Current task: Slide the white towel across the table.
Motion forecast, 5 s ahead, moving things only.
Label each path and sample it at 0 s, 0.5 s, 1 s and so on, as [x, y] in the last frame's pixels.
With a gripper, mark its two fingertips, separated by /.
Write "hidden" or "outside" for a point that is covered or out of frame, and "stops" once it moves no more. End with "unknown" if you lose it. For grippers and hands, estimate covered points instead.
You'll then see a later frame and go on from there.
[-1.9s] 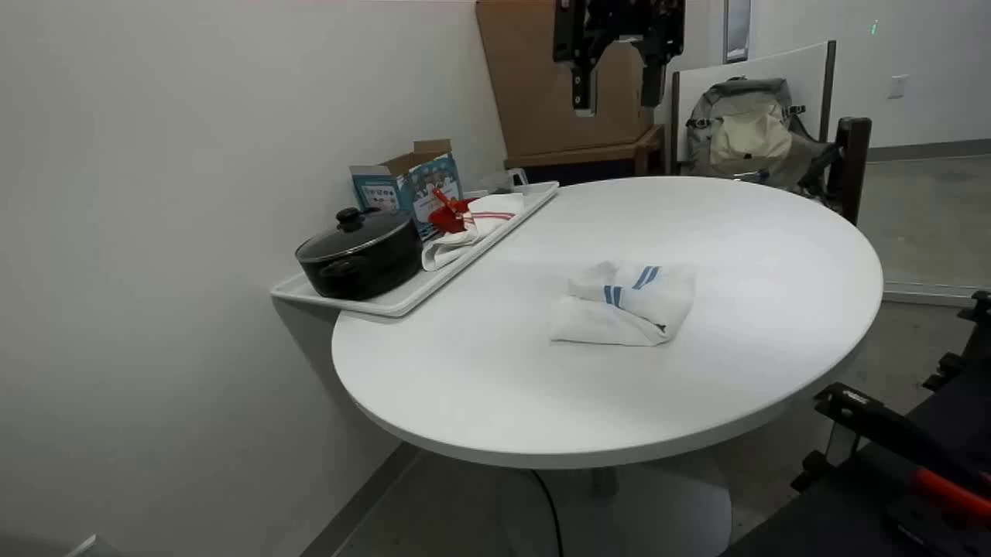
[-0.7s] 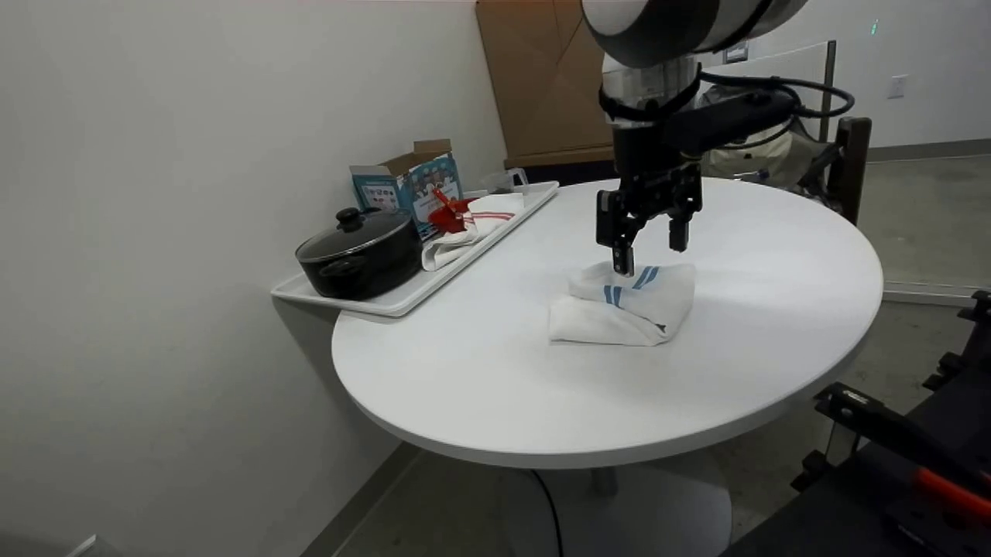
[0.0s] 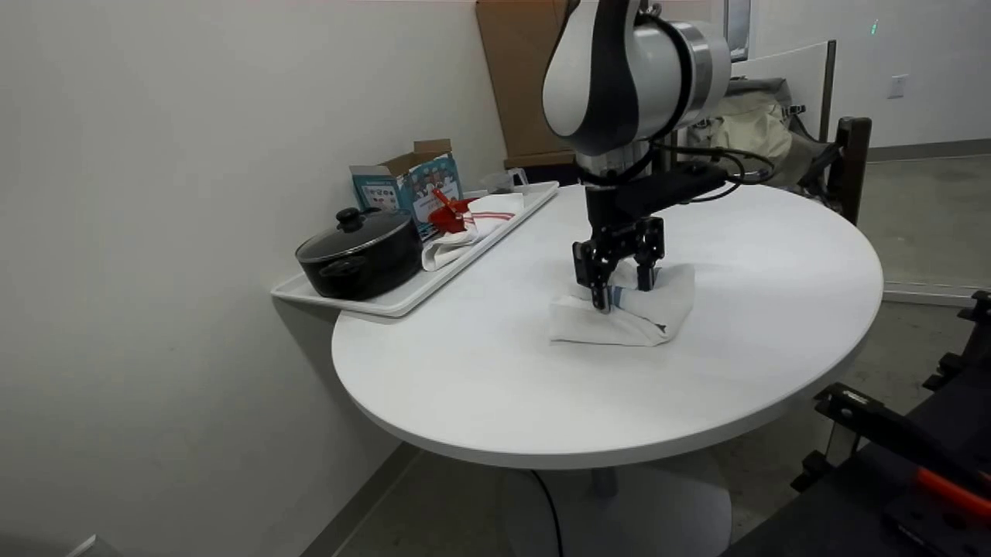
white towel with blue stripes: [626, 305] [624, 309] [629, 311] [637, 317] [689, 288] [731, 270] [655, 278] [602, 311] [622, 326] [664, 299] [593, 317]
gripper: [642, 291]/[603, 310] [617, 319]/[604, 327] [629, 311]/[599, 329] [642, 315]/[628, 323] [680, 299]/[677, 301] [742, 267]/[739, 269] [653, 280]/[650, 282] [581, 314]/[578, 316] [621, 349]/[619, 351] [679, 294]/[676, 295] [582, 308]/[580, 310]

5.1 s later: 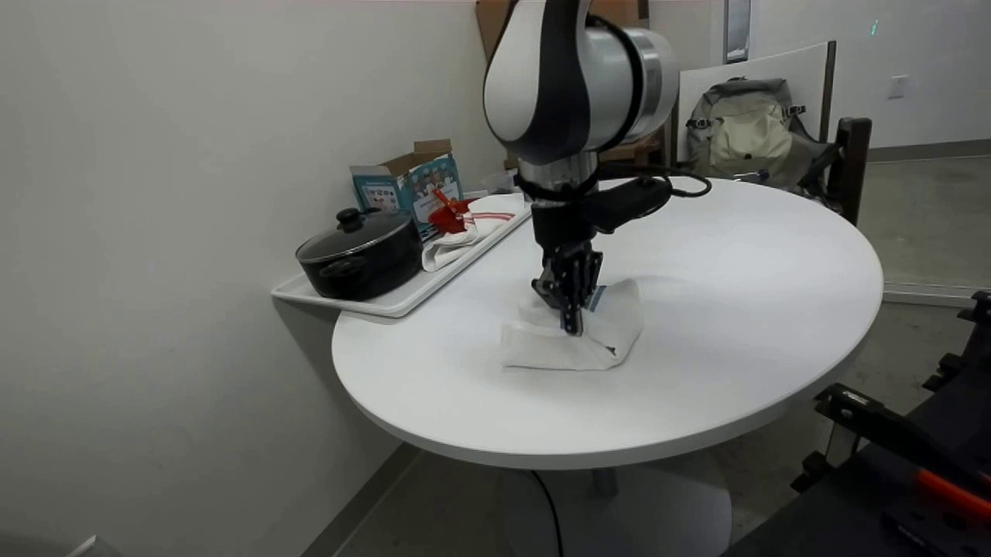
white towel with blue stripes: [574, 328] [606, 376] [672, 333] [606, 314] [573, 349] [617, 357] [638, 286] [548, 321] [553, 319] [564, 315] [576, 311]
gripper: [577, 331]/[574, 333] [606, 382]/[604, 385] [684, 342]/[682, 344] [608, 298]/[606, 300] [560, 355]/[558, 357] [617, 369]/[616, 371] [637, 293]/[635, 294] [548, 327]/[546, 329] [569, 379]/[567, 382] [660, 325]/[659, 328] [577, 318]/[575, 320]

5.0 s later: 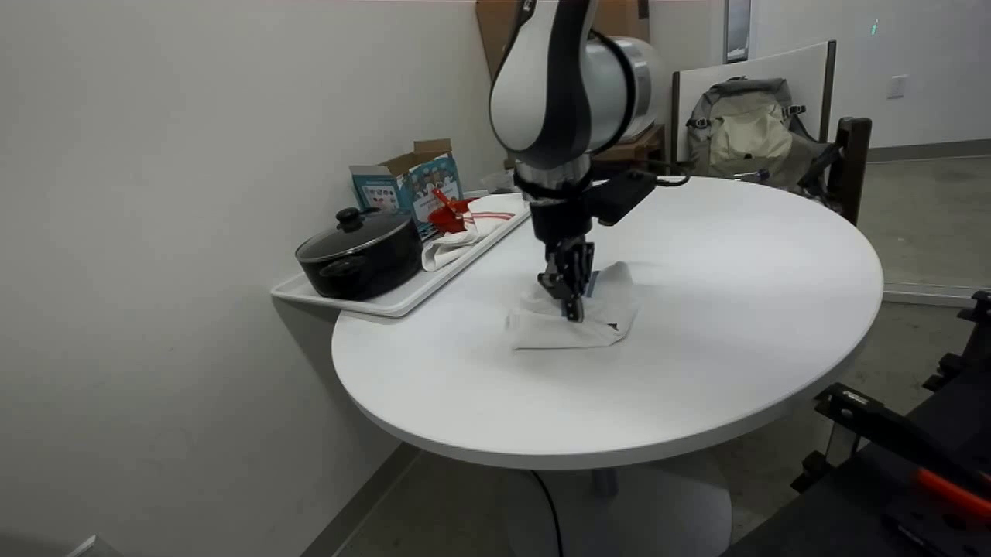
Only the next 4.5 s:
white towel with blue stripes: [576, 311] [614, 305] [653, 299] [653, 314] [578, 368] [626, 354] [580, 307] [582, 291] [605, 287] [629, 282]
gripper: [577, 318]/[575, 320] [550, 383]/[549, 386] [661, 381]/[660, 384] [653, 293]/[652, 295] [558, 362]/[557, 364] [630, 365]/[630, 368] [602, 279]/[600, 280] [521, 352]/[519, 355] [568, 380]/[567, 383] [643, 286]/[641, 288]

